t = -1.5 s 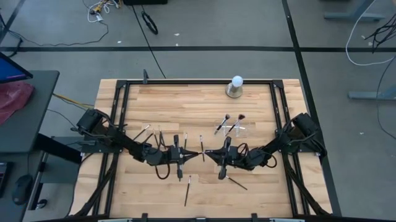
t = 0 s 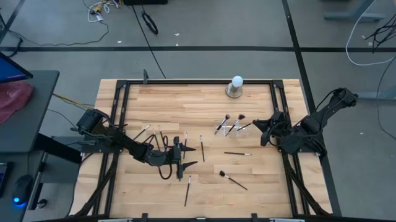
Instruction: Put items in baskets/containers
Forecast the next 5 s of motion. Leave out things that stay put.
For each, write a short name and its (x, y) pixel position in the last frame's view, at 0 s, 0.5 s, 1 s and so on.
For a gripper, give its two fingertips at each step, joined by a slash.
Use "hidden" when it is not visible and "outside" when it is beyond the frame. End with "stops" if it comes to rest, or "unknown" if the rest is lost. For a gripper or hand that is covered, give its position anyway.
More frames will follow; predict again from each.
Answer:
robot's left gripper: (196, 150)/(198, 162) (196, 150)/(198, 162) (196, 150)/(197, 162) (196, 150)/(197, 162) (196, 150)/(197, 161) (192, 145)/(196, 155) (166, 146)/(171, 152) (159, 136)/(165, 139) (160, 133)/(166, 136) (166, 137)/(166, 137) (171, 140)/(171, 140)
robot's right gripper: (253, 121)/(253, 121) (255, 122)/(255, 121) (250, 123)/(250, 123) (247, 123)/(247, 123) (249, 120)/(254, 116) (234, 131)/(238, 125) (218, 168)/(218, 160) (213, 172)/(214, 164) stops

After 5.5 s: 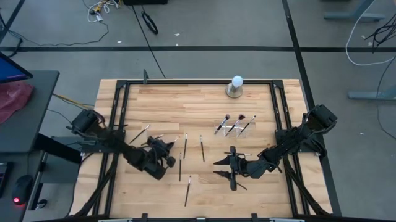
thin makeup brush: (170, 146) (187, 161) (190, 164) (191, 165) (204, 157) (232, 141) (237, 136) (243, 131) stops
robot's left gripper: (173, 144)/(174, 144) (191, 160)/(191, 161) (195, 163)/(195, 164) (196, 164)/(196, 165) (195, 162)/(196, 166) (195, 156)/(197, 167) (195, 156)/(197, 167) (195, 156)/(197, 167) (195, 156)/(197, 167) (195, 156)/(197, 167) (190, 153)/(194, 162)
robot's right gripper: (213, 172)/(214, 164) (213, 165)/(214, 158) (204, 166)/(204, 159) (198, 168)/(198, 161) (200, 162)/(200, 161) (240, 134)/(240, 134) (251, 125)/(252, 125) (246, 128)/(247, 127) (246, 123)/(251, 119) (242, 131)/(244, 127) (237, 149)/(237, 148)

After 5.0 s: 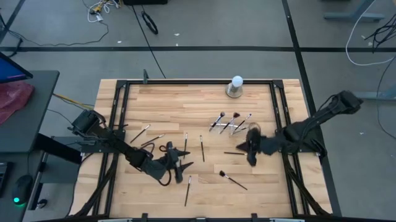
thin makeup brush: (153, 140) (153, 140) (153, 140) (154, 141) (156, 144) (166, 148) (187, 162) (197, 168) (204, 164) (226, 143) (243, 126)
robot's left gripper: (190, 153)/(194, 162) (165, 149)/(169, 157) (154, 138)/(159, 145) (154, 137)/(157, 142) (158, 143)/(158, 144) (171, 148)/(171, 148) (192, 163)/(192, 164) (200, 167)/(200, 168) (201, 168)/(201, 170) (200, 163)/(201, 174) (200, 163)/(201, 172)
robot's right gripper: (237, 149)/(237, 148) (227, 180)/(227, 179) (220, 174)/(220, 174) (218, 171)/(218, 170) (218, 171)/(218, 170) (216, 168)/(216, 166) (201, 169)/(202, 160) (200, 173)/(201, 168) (207, 165)/(207, 164) (245, 130)/(246, 129) (241, 126)/(241, 126)

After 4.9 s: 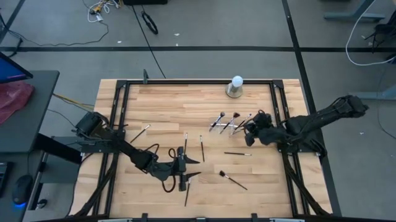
thin makeup brush: (140, 134) (140, 134) (140, 134) hidden hidden (144, 136) (149, 145) (159, 151) (168, 156) (176, 161) (184, 166)
robot's left gripper: (200, 163)/(201, 172) (200, 163)/(201, 172) (195, 162)/(196, 171) (154, 137)/(159, 143) (139, 129)/(148, 134) (147, 133)/(150, 135) (156, 143)/(156, 143) (167, 147)/(167, 147) (187, 160)/(187, 160) (193, 167)/(193, 168) (193, 168)/(193, 169)
robot's right gripper: (244, 125)/(244, 125) (240, 126)/(242, 124) (238, 127)/(241, 121) (226, 163)/(225, 156) (220, 168)/(220, 161) (220, 167)/(220, 160) (220, 167)/(220, 161) (220, 167)/(220, 161) (217, 168)/(217, 161) (197, 171)/(198, 164) (196, 172)/(197, 165)

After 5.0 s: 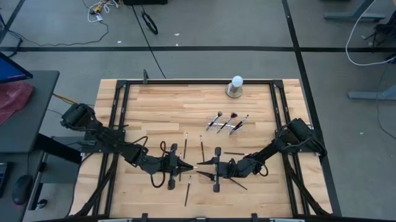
thin makeup brush: (184, 166) (185, 168) (202, 162) (221, 144) (231, 126) (227, 127) stops
robot's left gripper: (193, 168)/(193, 169) (193, 168)/(193, 169) (193, 166)/(193, 169) (193, 160)/(193, 172) (193, 159)/(193, 171) (192, 159)/(193, 171) (192, 159)/(192, 170) (175, 159)/(180, 167) (179, 161)/(185, 169) (172, 159)/(176, 165) (177, 158)/(180, 163)
robot's right gripper: (196, 172)/(197, 165) (196, 170)/(196, 168) (199, 165)/(199, 165) (237, 131)/(237, 131) (233, 124)/(233, 124) (228, 124)/(229, 122) (229, 117)/(233, 111) (226, 177)/(225, 171) (222, 187)/(222, 183) (221, 188)/(221, 184) (219, 186)/(219, 182)

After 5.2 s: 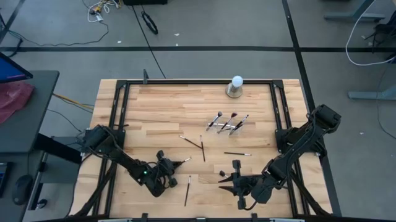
thin makeup brush: (179, 163) (178, 162) (192, 167) (199, 171) (200, 173) (220, 152) (220, 133) (216, 125) (216, 128) stops
robot's left gripper: (177, 160)/(178, 161) (180, 161)/(180, 162) (196, 165)/(196, 165) (202, 172)/(202, 173) (202, 171)/(202, 173) (201, 166)/(202, 173) (200, 163)/(201, 174) (200, 164)/(201, 173) (200, 164)/(201, 173) (190, 145)/(195, 152) (188, 144)/(192, 149)
robot's right gripper: (219, 186)/(219, 182) (219, 178)/(219, 173) (212, 172)/(213, 162) (203, 175)/(204, 166) (205, 176)/(205, 172) (216, 158)/(216, 157) (224, 120)/(224, 120) (214, 124)/(214, 124) (214, 122)/(217, 117) (220, 140)/(221, 134) (225, 186)/(224, 182)

